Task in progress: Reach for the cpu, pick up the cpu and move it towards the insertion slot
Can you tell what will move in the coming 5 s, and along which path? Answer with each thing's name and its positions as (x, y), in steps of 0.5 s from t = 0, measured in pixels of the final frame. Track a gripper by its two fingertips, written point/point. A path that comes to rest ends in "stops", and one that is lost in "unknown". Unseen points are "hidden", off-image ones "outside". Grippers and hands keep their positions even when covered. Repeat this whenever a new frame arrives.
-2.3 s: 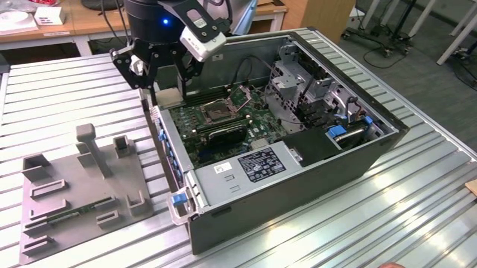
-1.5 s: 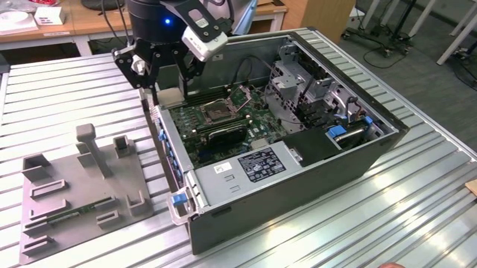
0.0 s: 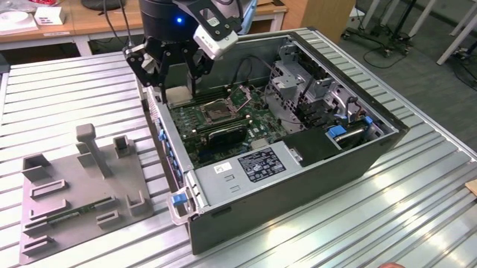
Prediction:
silver square CPU: (179, 95) (179, 95) (180, 95) (182, 95) (186, 94) (190, 93) (194, 92) (198, 91) (202, 91) (205, 90) (207, 89)
black two-finger gripper: (165, 102)/(194, 95) (165, 102)/(194, 95) (166, 102)/(195, 94) (168, 101)/(196, 94) (172, 100)/(200, 93) (177, 100)/(204, 93) (181, 99)/(208, 92) (185, 98)/(212, 91) (188, 97)/(216, 90) (192, 96)/(219, 89) (194, 96)/(221, 89)

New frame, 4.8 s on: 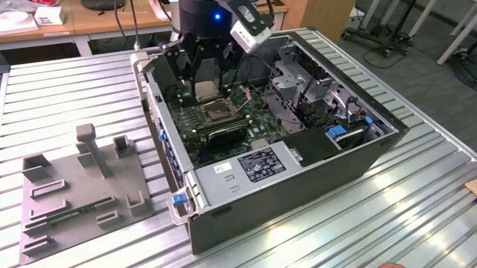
silver square CPU: (206, 89) (208, 89) (209, 89) (209, 89) (212, 89) (216, 88) (220, 87) (224, 86) (228, 85) (232, 85) (234, 84)
black two-finger gripper: (194, 96)/(221, 89) (195, 96)/(222, 89) (196, 96)/(222, 89) (197, 96)/(223, 89) (200, 95)/(226, 88) (203, 94)/(230, 87) (207, 93)/(233, 86) (212, 92)/(237, 85) (216, 91)/(241, 84) (219, 90)/(244, 83) (222, 90)/(247, 83)

